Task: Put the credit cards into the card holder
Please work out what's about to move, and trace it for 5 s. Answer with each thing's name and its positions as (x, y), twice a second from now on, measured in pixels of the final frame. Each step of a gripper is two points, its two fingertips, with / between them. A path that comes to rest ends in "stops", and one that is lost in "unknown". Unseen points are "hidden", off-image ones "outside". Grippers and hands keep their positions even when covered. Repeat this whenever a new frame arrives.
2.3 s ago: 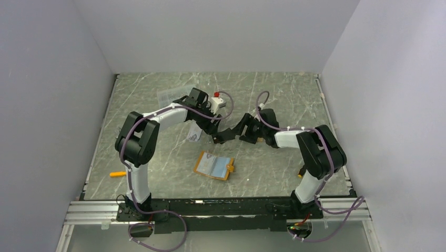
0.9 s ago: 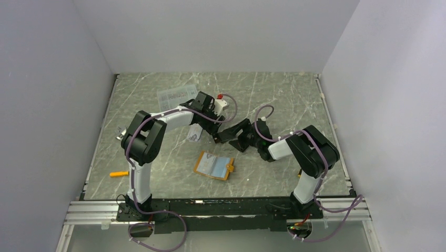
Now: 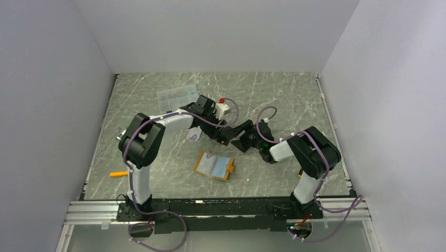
robot's left gripper: (212, 129)/(220, 138) (215, 130)/(223, 137) (214, 127)/(222, 134) (214, 127)/(222, 134) (214, 128)/(222, 135) (211, 129)/(219, 136) (213, 128)/(220, 136) (215, 128)/(222, 135) (216, 128)/(223, 135) (219, 129)/(227, 136) (222, 134)/(228, 139)

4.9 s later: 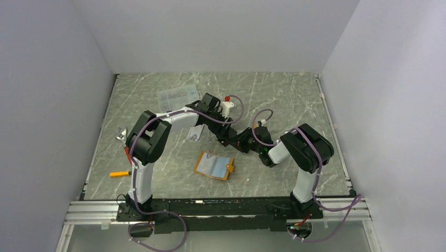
black credit card: (225, 136) (224, 135) (223, 134) (222, 133) (221, 132) (220, 131) (219, 131) (220, 131) (223, 145) (228, 171) (233, 177)
robot's left gripper: (222, 132)/(229, 139) (221, 135)/(227, 139) (212, 135)/(218, 137) (207, 132)/(216, 134) (213, 134)/(218, 133) (216, 130)/(217, 130) (216, 129)/(216, 129) (216, 128)/(216, 128) (207, 139)/(211, 140) (196, 154)/(203, 155) (202, 161)/(205, 162)
robot's right gripper: (228, 140)/(229, 142) (229, 141)/(229, 141) (232, 141)/(232, 141) (229, 135)/(229, 135) (226, 130)/(226, 130) (222, 134)/(222, 134) (220, 133)/(220, 134) (219, 131)/(219, 131) (219, 148)/(219, 148) (230, 173)/(231, 173) (234, 177)/(234, 177)

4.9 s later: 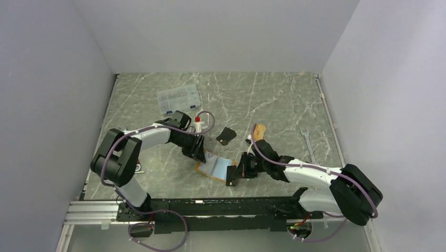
black credit card: (232, 176) (236, 179) (233, 178) (233, 182) (232, 182) (231, 181) (228, 177) (223, 171) (219, 167) (217, 166) (222, 174)
robot's right gripper: (233, 176)/(233, 176) (237, 179)/(237, 179) (235, 178)/(235, 178) (234, 181)/(234, 181) (234, 182)/(234, 182) (232, 182)/(232, 182) (232, 176)/(232, 176) (225, 169)/(225, 169) (220, 168)/(220, 168) (218, 167)/(218, 167) (222, 174)/(222, 174)

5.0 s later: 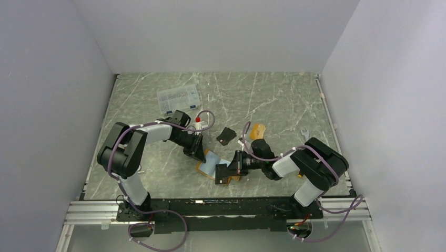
robot's left gripper: (205, 161)/(206, 161) (204, 162)/(205, 162) (204, 164)/(206, 164) (205, 151)/(209, 153) (203, 148)/(205, 152) (202, 146)/(203, 152) (203, 164)/(203, 171) stops
robot's right gripper: (222, 174)/(222, 174) (221, 175)/(221, 175) (220, 173)/(220, 173) (221, 174)/(221, 174) (223, 174)/(223, 174) (225, 171)/(225, 171) (223, 169)/(223, 169) (223, 165)/(223, 165) (224, 164)/(224, 165) (223, 163)/(223, 163) (222, 166)/(222, 166)

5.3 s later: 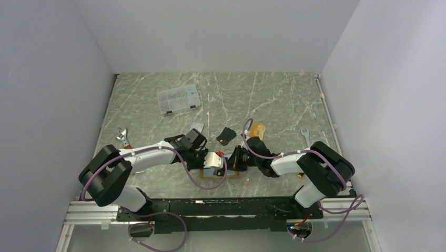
orange card holder with clear sleeves: (220, 167) (220, 167) (221, 167) (222, 167) (222, 167) (222, 168) (223, 170) (226, 171) (228, 171) (233, 171) (235, 171)
robot's left gripper: (202, 166)/(202, 169) (202, 166)/(202, 169) (202, 166)/(202, 168) (202, 167)/(202, 169) (202, 167)/(202, 168) (202, 167)/(202, 167) (202, 166)/(202, 166) (201, 164)/(201, 164) (209, 168)/(209, 168) (213, 177)/(213, 177) (216, 177)/(216, 177)
robot's right gripper: (222, 167)/(222, 167) (219, 167)/(219, 167) (217, 165)/(224, 166) (214, 165)/(223, 166) (212, 166)/(222, 166) (211, 167)/(221, 166) (211, 169)/(223, 169) (218, 170)/(230, 171) (220, 163)/(232, 167) (228, 164)/(237, 167) (236, 159)/(239, 160)

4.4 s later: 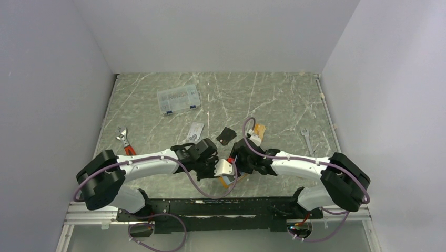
robot's left gripper: (213, 177)/(213, 177) (215, 177)/(215, 177) (217, 178)/(217, 178) (217, 175)/(217, 175) (215, 172)/(215, 172) (208, 162)/(208, 162) (208, 140)/(208, 141) (229, 128)/(230, 129) (240, 127)/(241, 127) stops
robot's right gripper: (227, 163)/(238, 168) (235, 161)/(239, 162) (238, 163)/(238, 163) (236, 166)/(236, 166) (234, 168)/(235, 168) (238, 153)/(246, 155) (243, 164)/(249, 165) (264, 134)/(274, 142) (259, 121)/(266, 128) (252, 126)/(259, 133) (252, 127)/(258, 134)

